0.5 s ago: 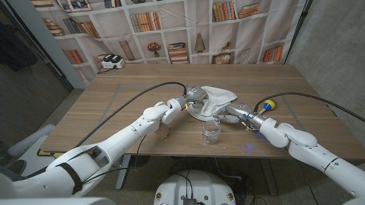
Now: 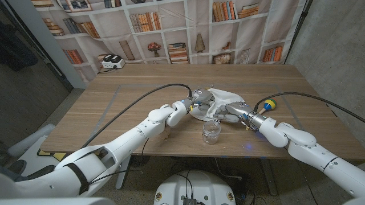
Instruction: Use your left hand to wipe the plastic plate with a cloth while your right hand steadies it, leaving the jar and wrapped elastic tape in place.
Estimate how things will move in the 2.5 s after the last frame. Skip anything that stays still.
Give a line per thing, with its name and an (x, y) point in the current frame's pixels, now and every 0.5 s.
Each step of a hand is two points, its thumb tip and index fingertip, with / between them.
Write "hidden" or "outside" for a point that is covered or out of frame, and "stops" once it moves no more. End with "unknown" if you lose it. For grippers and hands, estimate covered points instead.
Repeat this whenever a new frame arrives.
white cloth: (218, 102) (222, 99) (217, 97) (212, 94) (209, 91) (207, 89)
left robot hand: (209, 108)/(217, 102) (211, 104)/(219, 98) (206, 102)/(214, 96) (201, 100)/(209, 93) (200, 96)/(207, 89) (198, 91)/(205, 85)
right robot hand: (213, 116)/(216, 112) (214, 116)/(216, 112) (215, 116)/(217, 111) (215, 114)/(218, 110) (215, 110)/(217, 106) (214, 107)/(217, 103)

